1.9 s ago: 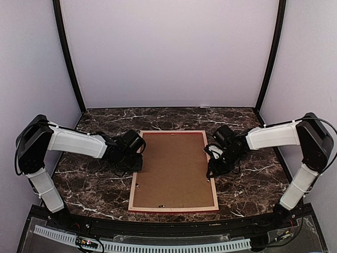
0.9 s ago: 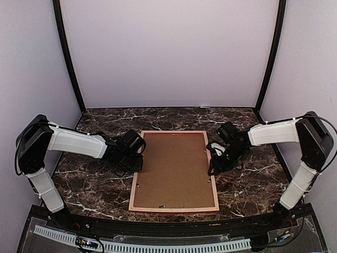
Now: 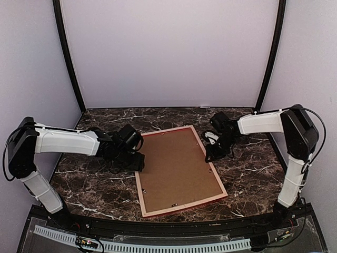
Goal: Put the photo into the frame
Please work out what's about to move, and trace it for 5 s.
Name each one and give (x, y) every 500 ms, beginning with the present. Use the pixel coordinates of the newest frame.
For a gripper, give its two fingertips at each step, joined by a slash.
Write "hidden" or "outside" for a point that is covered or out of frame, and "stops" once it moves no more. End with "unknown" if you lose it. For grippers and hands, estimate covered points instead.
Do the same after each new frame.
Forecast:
wooden picture frame with brown backing: (173, 161) (167, 164) (164, 169) (163, 170) (163, 170) (168, 166) (167, 168) (173, 176) (177, 178) stops
robot's left gripper: (130, 164)/(143, 166) (128, 143)/(144, 146) (127, 136)/(141, 141) (129, 144)/(140, 148) (136, 140)/(143, 143) (135, 142)/(137, 142) (120, 154)/(122, 154) (125, 170)/(131, 169) (125, 173)/(135, 172) (118, 169)/(132, 169) (117, 170)/(133, 171)
robot's right gripper: (207, 161)/(209, 160) (198, 156)/(200, 155) (191, 158)/(194, 155) (191, 156)/(195, 152) (198, 159)/(204, 157) (205, 159)/(212, 157) (216, 155)/(227, 155) (214, 159)/(224, 159) (221, 166)/(228, 167) (225, 169)/(227, 169) (222, 163)/(224, 163)

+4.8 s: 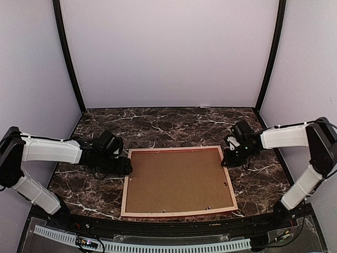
robot's left gripper: (117, 169)/(132, 170) (120, 175)/(134, 176) (124, 180)/(134, 182) (125, 180)/(132, 181) (125, 180)/(130, 180) (125, 179)/(132, 181) stops

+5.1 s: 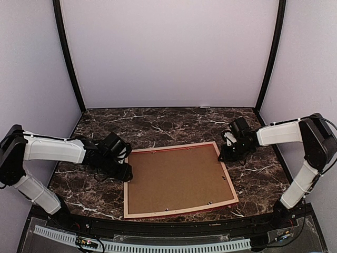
robot's left gripper: (122, 175)/(131, 177) (119, 175)/(129, 178) (121, 176)/(130, 179) (124, 180)/(134, 182) (119, 181)/(129, 184) (119, 179)/(129, 182) (124, 179)/(134, 181) (122, 178)/(132, 181) (120, 179)/(130, 183) (119, 181)/(129, 185) (123, 178)/(133, 182)

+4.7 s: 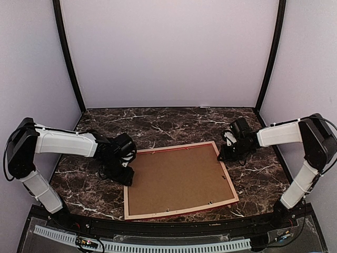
robot's left gripper: (120, 180)/(130, 184) (123, 178)/(133, 181) (121, 176)/(134, 180) (119, 176)/(132, 181) (119, 176)/(132, 181) (122, 173)/(134, 177) (123, 171)/(129, 173) (121, 171)/(131, 173) (122, 173)/(132, 175) (124, 175)/(130, 175) (124, 177)/(131, 178)

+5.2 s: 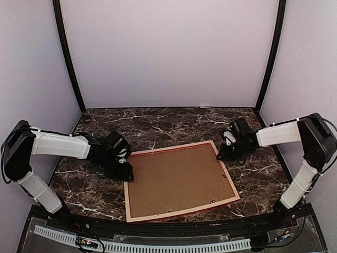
robot's left gripper: (124, 179)/(133, 180) (125, 179)/(131, 180) (125, 177)/(130, 178) (125, 173)/(133, 173) (125, 172)/(131, 172) (125, 173)/(129, 173) (123, 173)/(131, 173) (123, 172)/(129, 172) (124, 169)/(127, 169) stops
robot's right gripper: (218, 158)/(219, 158) (218, 158)/(219, 158) (218, 159)/(220, 159) (219, 159)/(221, 159) (219, 159)/(220, 159) (218, 158)/(219, 158) (217, 158)/(219, 158) (216, 158)/(218, 158) (215, 162)/(221, 162) (217, 168)/(226, 168) (219, 178)/(228, 178)

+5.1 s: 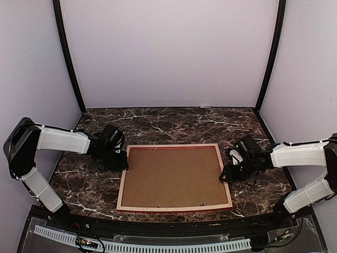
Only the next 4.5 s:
robot's left gripper: (124, 167)/(127, 167) (124, 167)/(127, 167) (124, 167)/(127, 166) (124, 166)/(126, 166) (123, 166)/(127, 166) (120, 166)/(129, 166) (116, 170)/(126, 171) (115, 175)/(124, 176) (116, 171)/(125, 172) (116, 166)/(125, 168)
robot's right gripper: (220, 179)/(228, 179) (220, 180)/(227, 179) (221, 180)/(225, 180) (218, 178)/(225, 178) (219, 172)/(226, 173) (219, 169)/(222, 169) stops

